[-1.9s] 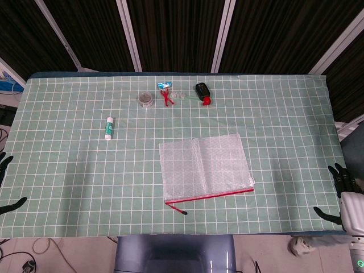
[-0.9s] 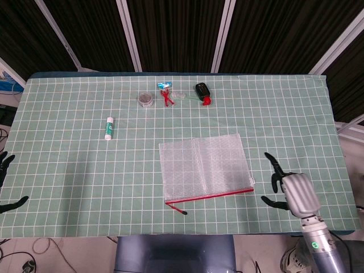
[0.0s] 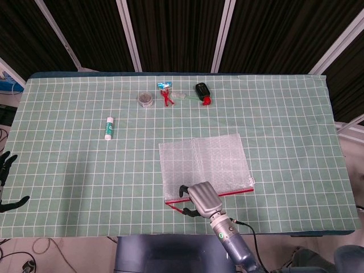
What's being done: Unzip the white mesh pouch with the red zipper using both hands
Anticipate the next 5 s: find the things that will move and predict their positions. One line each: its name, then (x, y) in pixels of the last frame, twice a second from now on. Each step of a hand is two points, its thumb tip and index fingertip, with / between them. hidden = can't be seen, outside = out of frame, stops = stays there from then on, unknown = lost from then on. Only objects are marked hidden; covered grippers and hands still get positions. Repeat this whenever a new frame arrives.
white mesh pouch with red zipper: (205, 168) (205, 168) (205, 168) (205, 168) (205, 168) (205, 168) (205, 168) (206, 166) (207, 161) stops
left robot hand: (30, 197)/(17, 155) (30, 197)/(18, 155) (30, 197)/(18, 155) (30, 197)/(18, 155) (30, 197)/(18, 155) (30, 197)/(18, 155) (30, 196)/(17, 154) (39, 190)/(28, 148) (83, 169)/(84, 129) (127, 166)/(136, 138) (152, 167)/(159, 152)
right robot hand: (183, 209)/(181, 197) (175, 212)/(174, 202) (176, 212)/(175, 205) (176, 213)/(176, 206) (177, 212)/(177, 208) (179, 210)/(179, 207) (179, 206)/(179, 203) (177, 189)/(177, 186) (173, 174)/(173, 170) (172, 168)/(171, 165) (173, 168)/(172, 164)

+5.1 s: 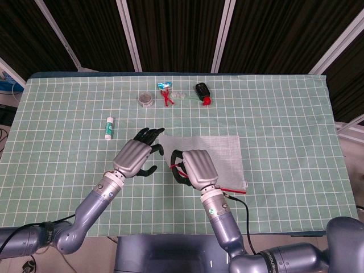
white mesh pouch with red zipper: (205, 161) (205, 161) (205, 161) (205, 161) (205, 161) (204, 161) (201, 158) (200, 150) (199, 143) (195, 141) (196, 142)
left robot hand: (156, 167)/(163, 155) (170, 168)/(174, 156) (173, 167)/(176, 160) (173, 166)/(175, 162) (174, 163)/(175, 160) (177, 158)/(178, 156) (177, 149)/(178, 147) (163, 139)/(164, 136) (146, 133)/(146, 130) (137, 131)/(138, 128) (138, 137)/(138, 127)
right robot hand: (173, 168)/(172, 164) (175, 168)/(175, 164) (177, 167)/(177, 164) (179, 168)/(178, 164) (185, 168)/(185, 165) (193, 168)/(193, 164) (206, 165)/(205, 161) (228, 158)/(227, 155) (251, 151)/(251, 147) (266, 146)/(265, 143) (269, 145)/(268, 142)

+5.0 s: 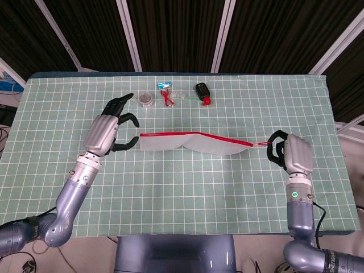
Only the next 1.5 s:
white mesh pouch with red zipper: (196, 142) (187, 167) (190, 189) (192, 197)
left robot hand: (138, 137)/(138, 127) (130, 147)/(131, 113) (89, 165)/(86, 125) (42, 186)/(33, 144)
right robot hand: (269, 145)/(268, 142) (269, 153)/(284, 127) (281, 170)/(297, 132) (303, 193)/(317, 151)

